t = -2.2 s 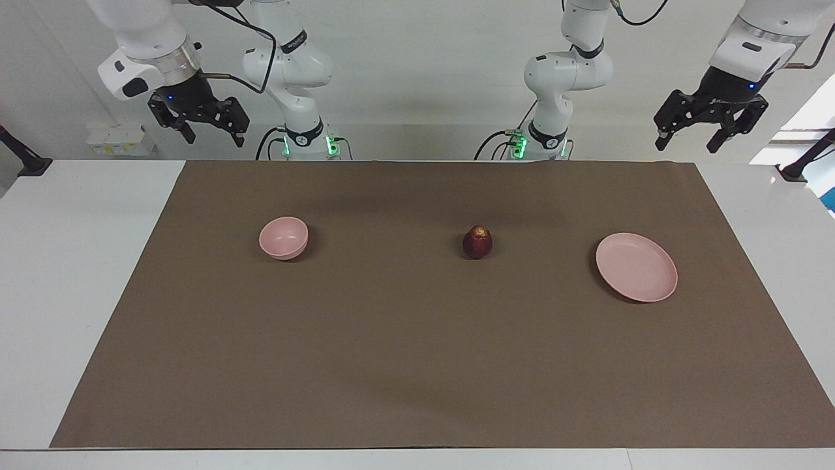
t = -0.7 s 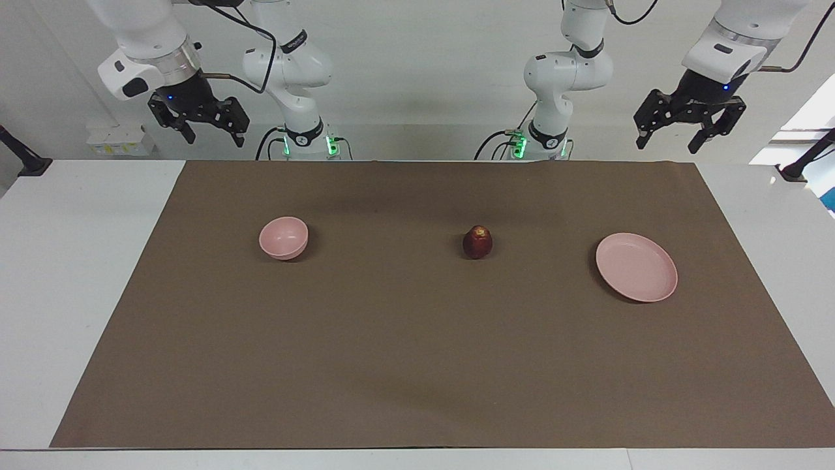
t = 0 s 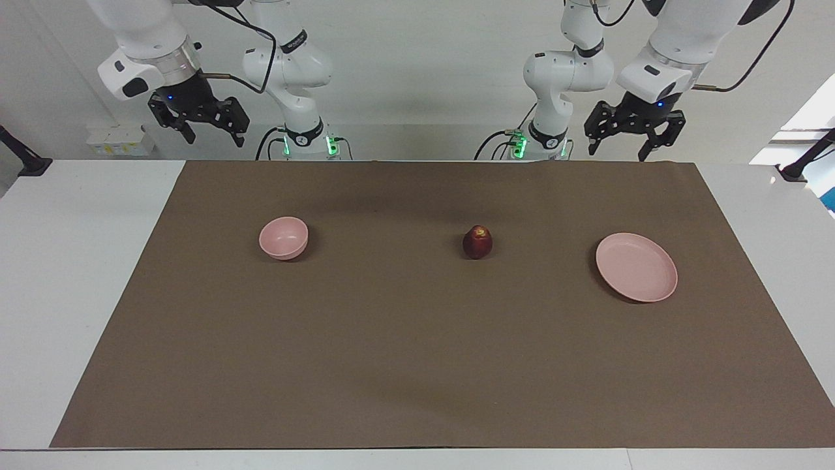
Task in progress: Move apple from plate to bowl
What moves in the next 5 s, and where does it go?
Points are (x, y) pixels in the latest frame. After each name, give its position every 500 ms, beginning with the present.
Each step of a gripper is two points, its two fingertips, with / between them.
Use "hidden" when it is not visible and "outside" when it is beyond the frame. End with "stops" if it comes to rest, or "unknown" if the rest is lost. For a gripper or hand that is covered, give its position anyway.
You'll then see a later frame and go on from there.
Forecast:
dark red apple: (478, 242) (478, 242) (478, 242) (478, 242) (478, 242) (478, 242) (473, 242) (464, 242) (455, 243) (434, 238) (411, 233)
robot's left gripper: (592, 152)/(638, 158) (533, 173)/(574, 177) (500, 193)/(538, 197) (472, 219)/(507, 221) (465, 234)/(499, 236) (465, 238)/(498, 241) (467, 241)/(495, 243) (469, 244)/(491, 246) (450, 240)/(472, 243) (422, 234)/(443, 239) (400, 224)/(421, 231)
robot's right gripper: (194, 139)/(239, 143) (194, 139)/(239, 143) (194, 139)/(239, 143) (187, 140)/(232, 144) (195, 161)/(238, 165) (207, 174)/(247, 178) (221, 192)/(260, 195) (251, 204)/(286, 209) (289, 210)/(315, 223) (329, 218)/(345, 237) (362, 231)/(376, 251)

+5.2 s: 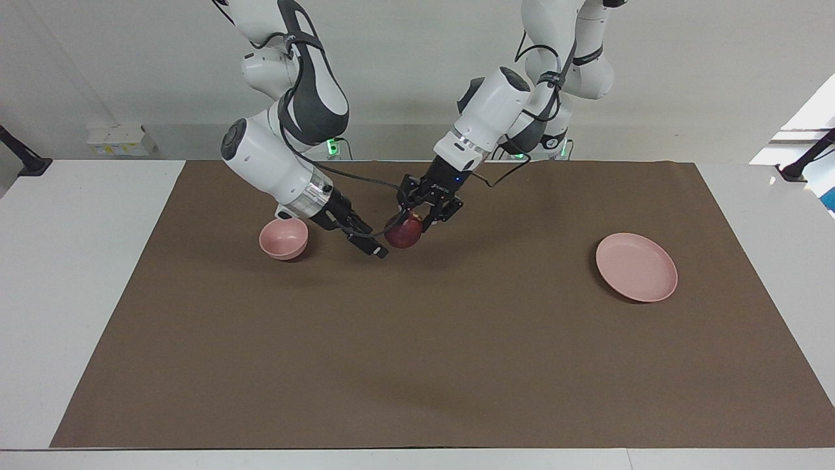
dark red apple: (403, 231) (402, 231) (405, 233) (406, 235) (402, 236) (367, 246) (321, 247) (297, 237) (280, 229) (281, 230) (284, 234)
robot's left gripper: (398, 223)/(419, 230) (395, 221)/(416, 230) (399, 225)/(420, 233) (399, 225)/(420, 233) (399, 222)/(432, 235) (462, 233)/(500, 239) (541, 230)/(585, 234) (613, 196)/(662, 198) (642, 151)/(693, 152) stops
robot's right gripper: (369, 233)/(384, 253) (384, 229)/(399, 250) (391, 231)/(403, 247) (392, 232)/(403, 246) (390, 233)/(401, 248) (351, 246)/(365, 260) (298, 250)/(314, 260) (260, 238)/(277, 245) (264, 231)/(282, 238) (264, 233)/(285, 238) (255, 229)/(287, 235)

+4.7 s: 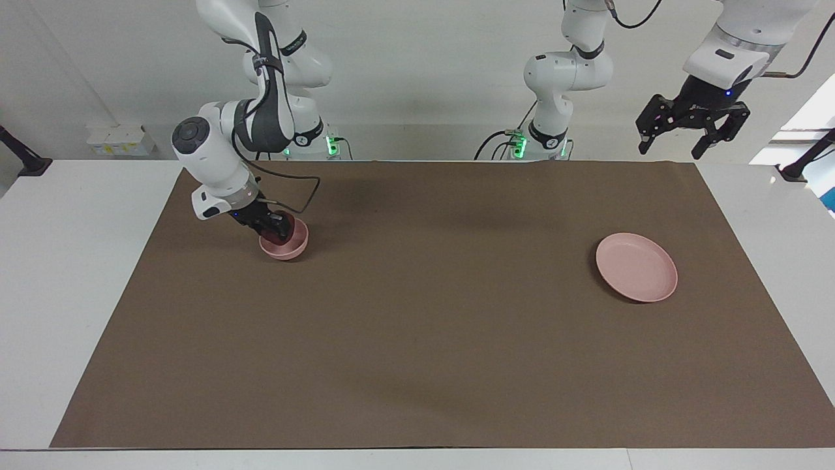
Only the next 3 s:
robot's right gripper: (263, 232)/(284, 237) (247, 227)/(280, 234) (197, 209)/(237, 213) (175, 164)/(220, 169) (179, 158)/(226, 161) (189, 159)/(236, 161) (193, 159)/(240, 161)

